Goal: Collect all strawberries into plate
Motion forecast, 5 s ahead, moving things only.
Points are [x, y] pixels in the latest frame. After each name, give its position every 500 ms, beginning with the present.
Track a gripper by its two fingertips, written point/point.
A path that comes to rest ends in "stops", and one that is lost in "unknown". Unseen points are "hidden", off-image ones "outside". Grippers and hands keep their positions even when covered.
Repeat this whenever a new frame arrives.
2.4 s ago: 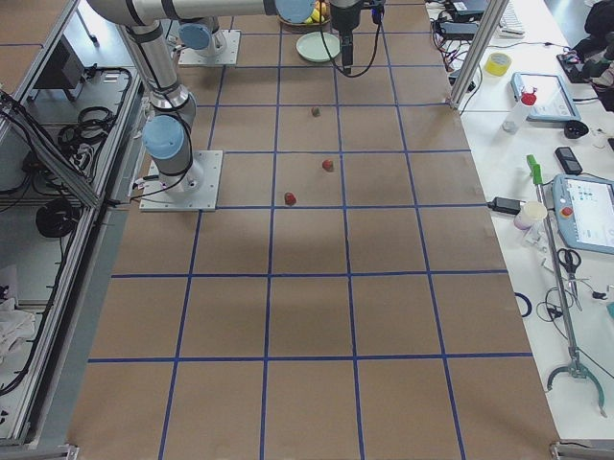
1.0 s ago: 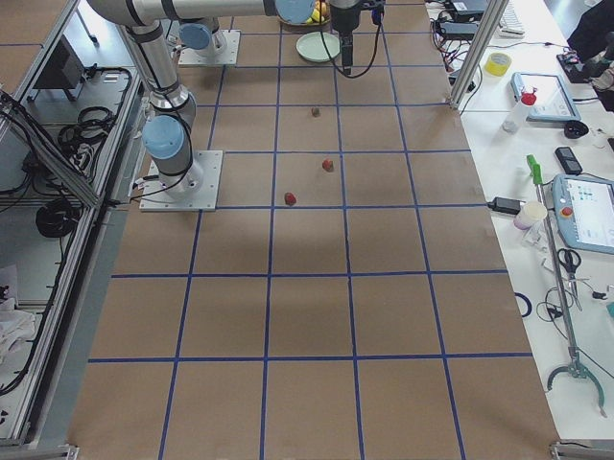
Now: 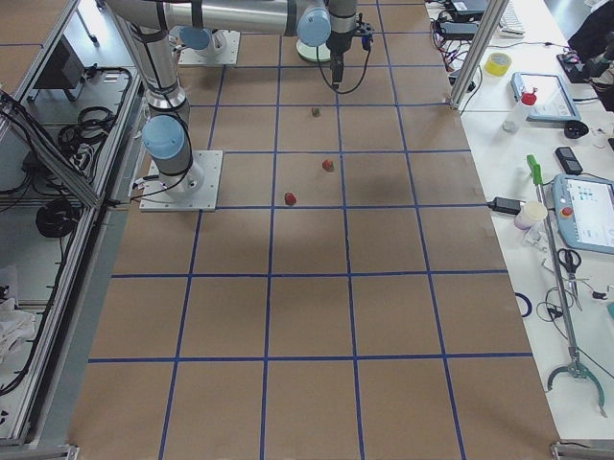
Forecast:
dark red strawberry: [316, 112] [316, 112] [316, 112] [316, 112] [316, 112] [317, 111] hidden hidden [319, 82] hidden hidden
robot's left gripper: outside/[321, 5] outside/[321, 6] outside/[319, 7] outside/[319, 8] outside/[319, 7] outside/[319, 7] outside/[320, 5] outside/[322, 4] outside/[324, 6] [327, 22]/[331, 33] [323, 51]/[325, 63]
robot's right gripper: [334, 70]/[335, 88] [314, 93]/[313, 110] [312, 101]/[310, 117] [316, 103]/[314, 119] [316, 108]/[315, 117] [319, 104]/[318, 110] [320, 79]/[319, 86] [317, 70]/[316, 79] [317, 66]/[315, 83] [337, 85]/[335, 102] [336, 123]/[334, 138]

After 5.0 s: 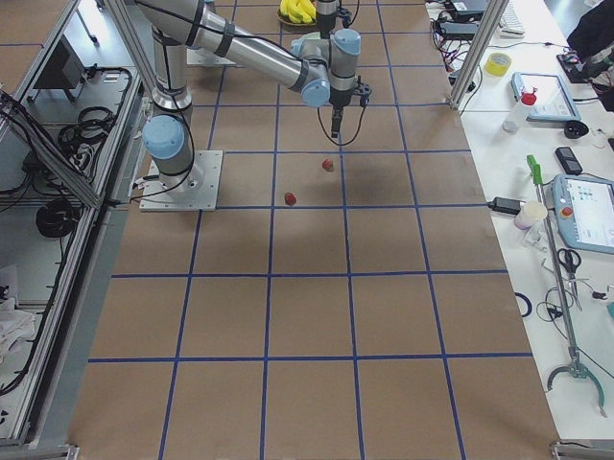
dark red strawberry: hidden hidden hidden hidden hidden hidden hidden [335, 31] [328, 37] [324, 40] hidden
robot's left gripper: [323, 50]/[325, 62] [313, 64]/[315, 76] [310, 70]/[312, 81] [309, 75]/[310, 84] [309, 78]/[309, 83] [316, 70]/[317, 75] [337, 36]/[338, 41] [333, 31]/[334, 35] [331, 27]/[333, 35] outside/[335, 7] outside
robot's right gripper: [336, 121]/[334, 137] [330, 145]/[327, 161] [325, 151]/[321, 166] [324, 158]/[323, 162] [327, 153]/[325, 164] [333, 153]/[331, 165] [332, 156]/[330, 167] [331, 157]/[329, 168] [326, 158]/[324, 168] [328, 160]/[327, 165] [325, 136]/[325, 142]

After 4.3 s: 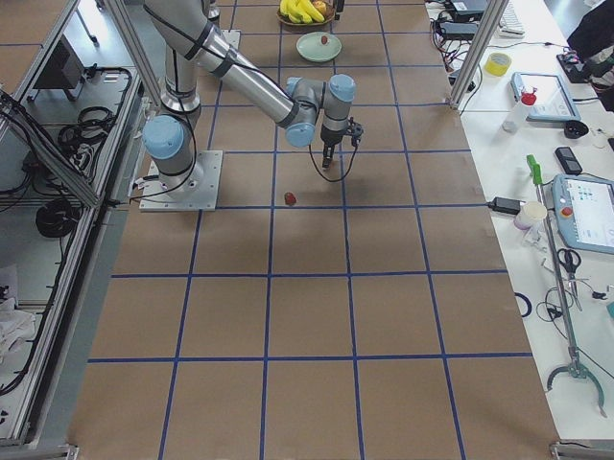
red strawberry: [326, 165] hidden hidden hidden hidden [307, 86] hidden hidden hidden [303, 89] [304, 88]
robot's left gripper: [334, 9]/[336, 20] outside outside outside outside outside/[323, 0] outside/[320, 4] [317, 21]/[321, 31] [312, 57]/[315, 67] [304, 75]/[309, 87] [297, 82]/[301, 94]
robot's right gripper: [326, 161]/[325, 166] [327, 152]/[327, 158] [321, 111]/[321, 117] [318, 84]/[317, 90] [318, 74]/[316, 89] [318, 83]/[317, 99] [318, 118]/[317, 132] [305, 148]/[302, 161] [293, 174]/[288, 188] [287, 183]/[282, 198] [290, 187]/[286, 202]

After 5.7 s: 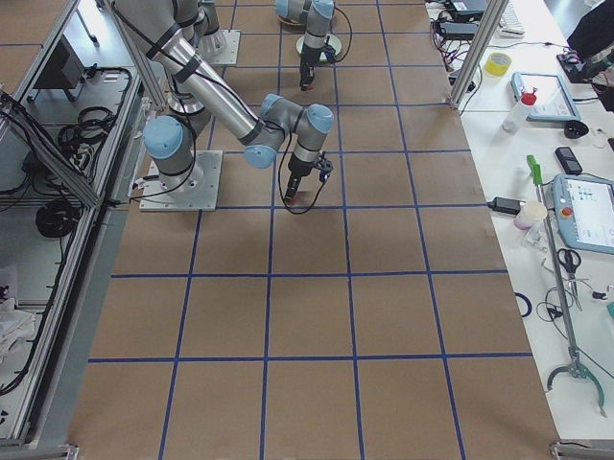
red strawberry: [306, 86] [316, 67] [325, 47] hidden hidden hidden hidden hidden hidden hidden [312, 49]
red strawberry: [290, 199] [299, 187] [308, 175] [314, 150] [317, 112] [320, 85] stops
robot's left gripper: [302, 86]/[303, 90] [321, 63]/[323, 66] [330, 37]/[331, 40] [324, 38]/[325, 41] [322, 10]/[327, 21] outside/[327, 7] outside/[327, 7] [327, 6]/[334, 17] [336, 37]/[338, 48] [324, 60]/[323, 70] [322, 70]/[321, 80]
robot's right gripper: [289, 193]/[286, 201] [288, 195]/[286, 200] [297, 186]/[297, 192] [320, 142]/[320, 149] [322, 100]/[322, 106] [318, 79]/[317, 85] [318, 72]/[314, 86] [325, 67]/[321, 85] [334, 78]/[332, 95] [329, 56]/[327, 71] [330, 39]/[330, 56]

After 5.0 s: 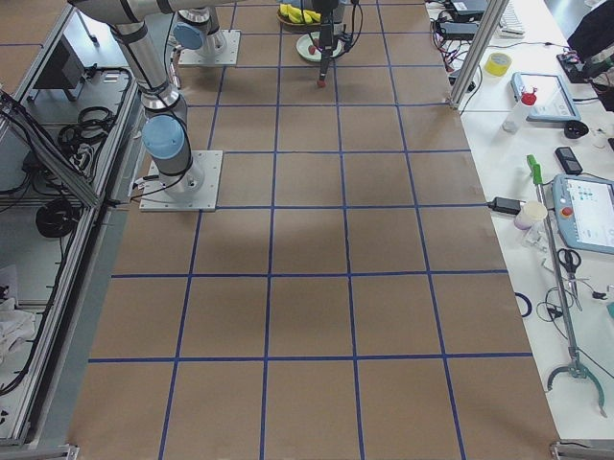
red strawberry: [321, 83] [321, 83] [321, 83] hidden hidden [316, 54] stops
robot's left gripper: [322, 70]/[321, 80] [319, 76]/[318, 86] [317, 82]/[317, 85] [330, 59]/[330, 62] [330, 33]/[330, 36] [323, 33]/[322, 38] [329, 12]/[330, 21] outside outside stops

